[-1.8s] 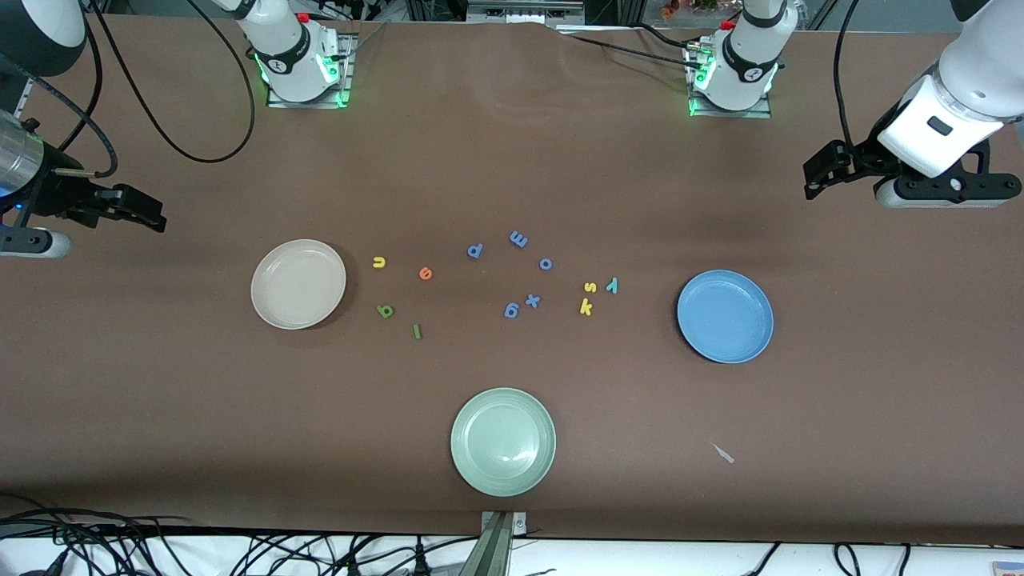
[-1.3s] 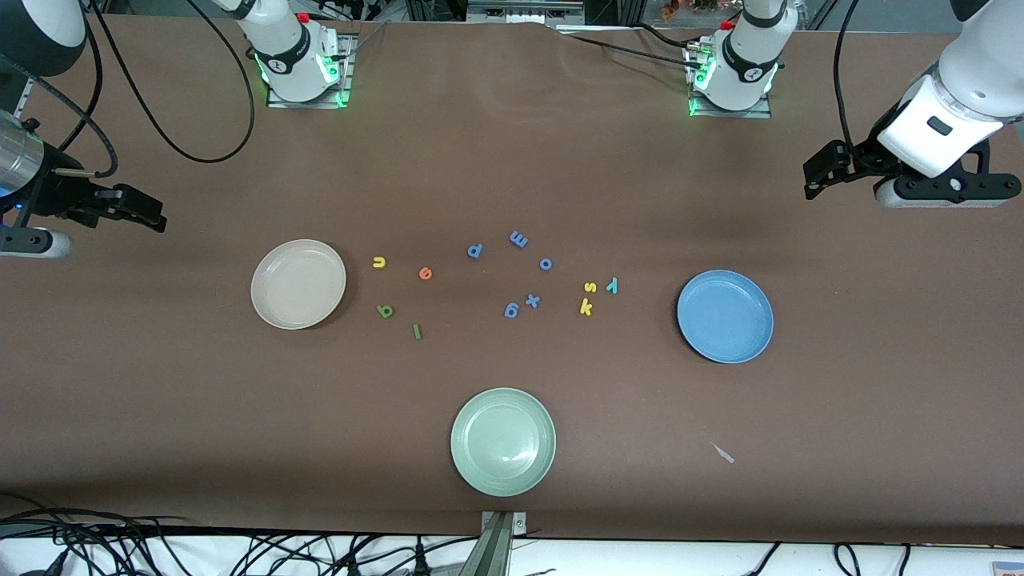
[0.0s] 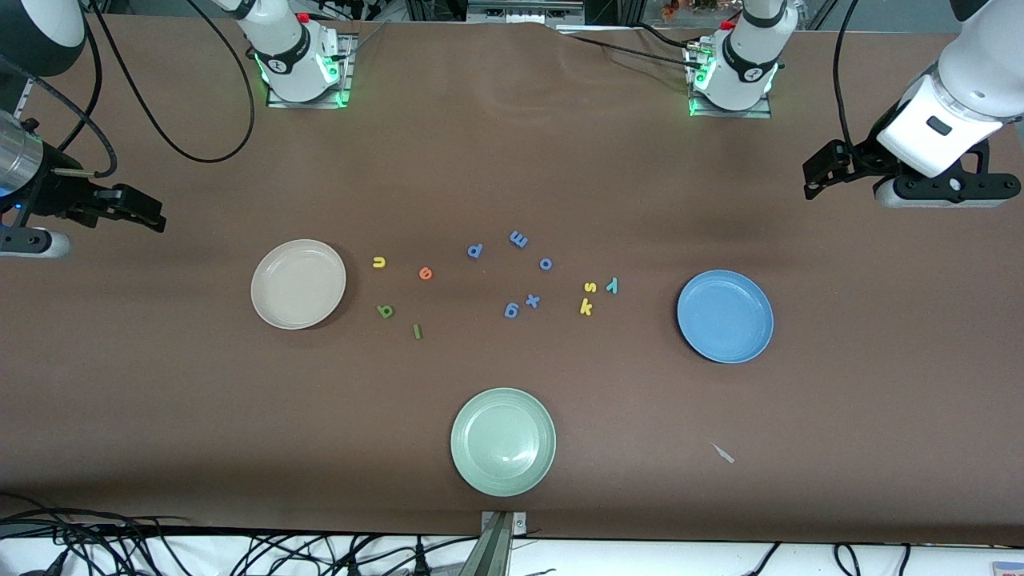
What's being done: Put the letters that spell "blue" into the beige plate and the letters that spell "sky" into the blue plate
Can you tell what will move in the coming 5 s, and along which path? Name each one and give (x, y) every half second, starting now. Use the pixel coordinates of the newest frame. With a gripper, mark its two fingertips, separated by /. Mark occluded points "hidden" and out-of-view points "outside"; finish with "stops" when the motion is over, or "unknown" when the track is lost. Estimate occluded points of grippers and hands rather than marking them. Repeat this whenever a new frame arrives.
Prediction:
robot's right gripper: (100, 222)/(161, 226) (100, 222)/(161, 226) (100, 222)/(162, 226) (100, 222)/(162, 226) (105, 223)/(166, 226) (108, 223)/(170, 226) (141, 238)/(202, 238) (236, 283)/(291, 276) (294, 312)/(344, 302) (332, 322)/(378, 310) (346, 324)/(389, 309)

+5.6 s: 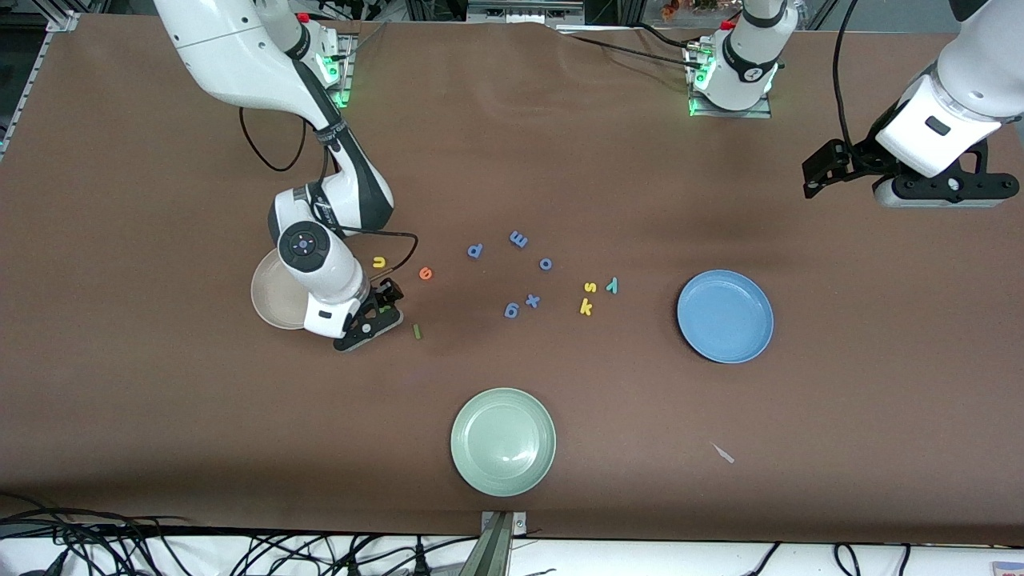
green letter b: (386, 310) (386, 310) (386, 310) (386, 310) (384, 310) hidden (301, 293) (301, 293) hidden hidden (301, 293)
yellow letter k: (586, 307) (586, 307) (586, 307) (586, 307) hidden hidden hidden hidden hidden hidden (699, 323)
robot's left gripper: (808, 192)/(871, 192) (793, 193)/(856, 198) (720, 235)/(773, 245) (622, 280)/(667, 294) (566, 297)/(607, 308) (578, 302)/(598, 308) (582, 304)/(592, 307) (592, 305)/(602, 308) (686, 319)/(697, 321) (680, 308)/(717, 318) (617, 284)/(661, 290)
robot's right gripper: (353, 328)/(391, 307) (364, 325)/(399, 304) (372, 321)/(398, 306) (379, 318)/(394, 308) (380, 318)/(391, 312) (349, 318)/(361, 312) (295, 307)/(307, 302) (285, 297)/(306, 289) (304, 286)/(348, 280) (345, 268)/(389, 271) (357, 263)/(398, 266)

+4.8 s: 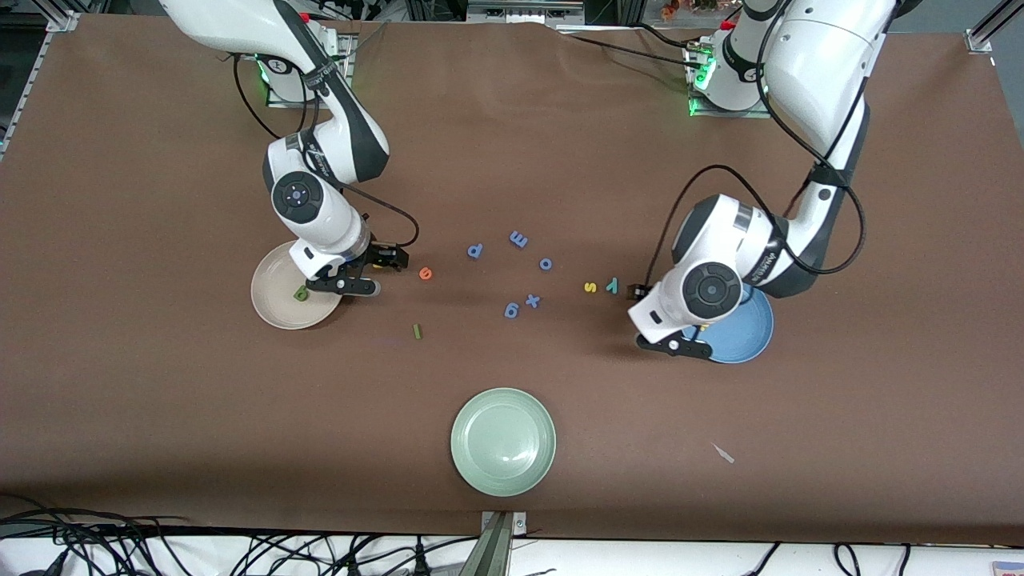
teal letter y: (611, 286) hidden hidden hidden hidden hidden hidden (717, 322) stops
robot's left gripper: (644, 296)/(689, 304) (602, 282)/(643, 287) (596, 277)/(631, 282) (608, 284)/(620, 287) (627, 290)/(638, 291) (711, 307)/(725, 310) (673, 294)/(714, 305) (577, 271)/(619, 279) (582, 285)/(615, 292) (574, 281)/(604, 288) (593, 289)/(604, 292)
robot's right gripper: (356, 265)/(397, 268) (358, 264)/(398, 267) (363, 266)/(398, 269) (368, 264)/(393, 266) (371, 264)/(388, 265) (373, 262)/(384, 263) (334, 274)/(346, 274) (295, 283)/(320, 282) (322, 288)/(366, 289) (360, 303)/(402, 305) (383, 327)/(425, 326)

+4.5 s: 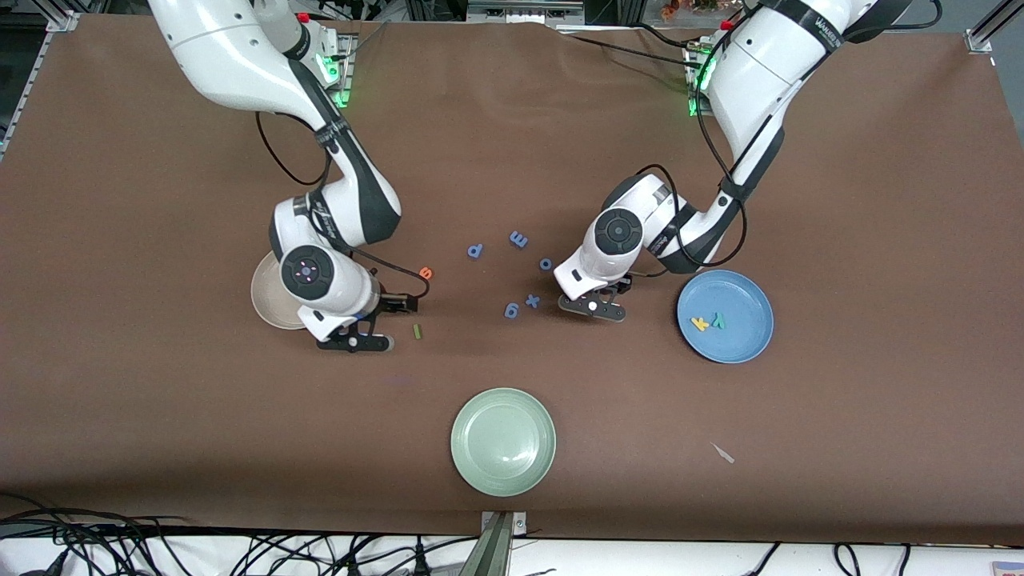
green letter l: (418, 331) (418, 331) (418, 331) (418, 331) (418, 331) hidden hidden hidden hidden (333, 286) (333, 286)
robot's left gripper: (575, 282)/(603, 288) (597, 291)/(609, 293) (695, 303)/(708, 308) (735, 299)/(754, 306) (741, 297)/(789, 315) (807, 234)/(872, 251) (834, 228)/(900, 240) (835, 206)/(902, 218) (846, 208)/(912, 218) stops
robot's right gripper: (363, 306)/(405, 308) (384, 329)/(426, 328) (395, 330)/(431, 328) (412, 329)/(420, 328) (409, 332)/(413, 332) (356, 323)/(360, 322) (317, 299)/(321, 298) (311, 291)/(337, 289) (362, 276)/(404, 282) (402, 270)/(441, 280) (405, 268)/(443, 278)

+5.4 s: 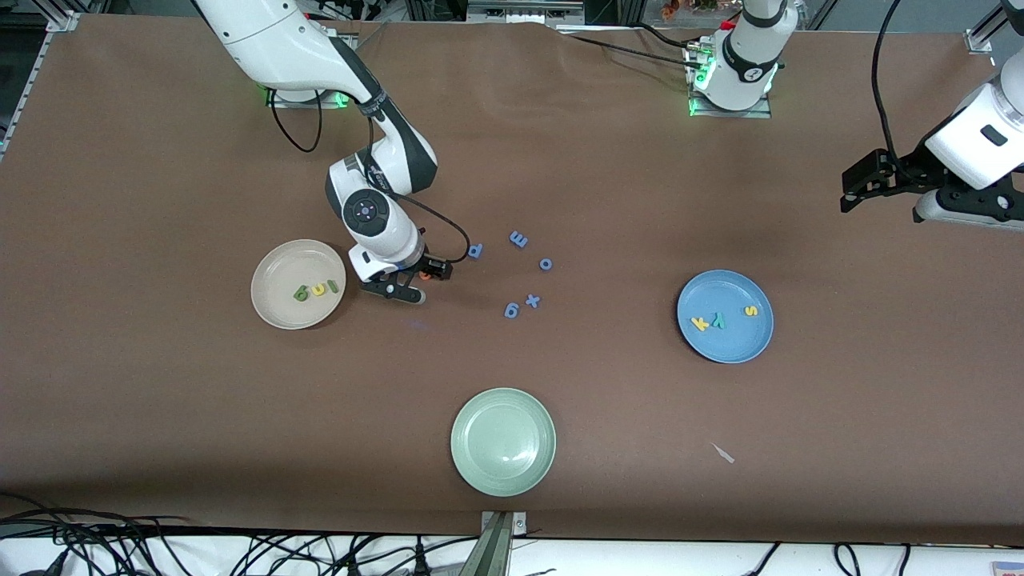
orange letter e: (426, 274) (426, 274) hidden hidden hidden (317, 304) stops
robot's right gripper: (409, 268)/(442, 276) (418, 271)/(435, 275) (420, 274)/(432, 277) (357, 283)/(370, 285) (307, 288)/(327, 289) (288, 282)/(335, 282) (259, 247)/(311, 246) (202, 223)/(258, 225) (116, 206)/(175, 209) (106, 206)/(168, 210) (114, 209)/(176, 212)

